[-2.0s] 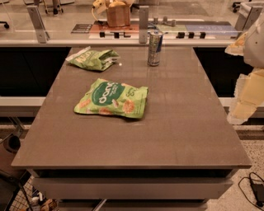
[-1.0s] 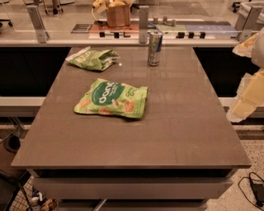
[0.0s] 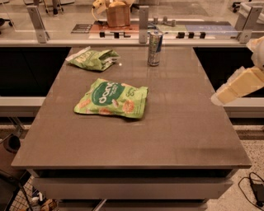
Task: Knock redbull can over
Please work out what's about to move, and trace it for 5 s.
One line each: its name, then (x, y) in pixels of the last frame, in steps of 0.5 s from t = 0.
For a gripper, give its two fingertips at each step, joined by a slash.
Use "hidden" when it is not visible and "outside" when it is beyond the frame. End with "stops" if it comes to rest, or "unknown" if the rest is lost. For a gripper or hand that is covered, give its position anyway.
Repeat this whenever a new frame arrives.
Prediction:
robot gripper: (214, 101)/(248, 44) (206, 90)/(248, 42) (196, 82)/(241, 40) (189, 75)/(234, 38) (184, 71)/(228, 37) (178, 67)/(220, 36) (170, 63)/(210, 36) (161, 61)/(199, 36) (156, 59)/(193, 35) (153, 57)/(187, 36) (150, 55)/(182, 37)

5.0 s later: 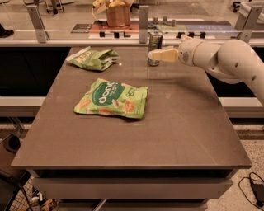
silver and blue Red Bull can: (155, 49) (155, 49) (155, 49) (155, 49) (154, 49) (153, 49) (151, 49) (151, 49) (154, 46) (157, 45) (161, 48)
robot gripper: (150, 55)/(182, 37) (148, 55)/(179, 38) (145, 54)/(175, 37) (143, 53)/(170, 39) (144, 50)/(162, 42) (146, 48)/(156, 44) (145, 48)/(155, 44) (145, 47)/(155, 43) (147, 45)/(157, 41) (150, 44)/(159, 40) (153, 47)/(161, 43)

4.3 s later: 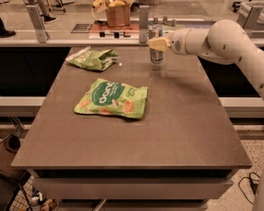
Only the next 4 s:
silver and blue Red Bull can: (156, 44) (160, 47) (164, 49) (167, 53) (163, 58) (157, 61) (151, 62) stops
robot gripper: (149, 43)/(158, 40) (152, 46)/(161, 42) (156, 49)/(163, 44) (158, 54)/(164, 48) (154, 60)/(160, 53) (148, 65)/(154, 57) (142, 67)/(147, 59) stops

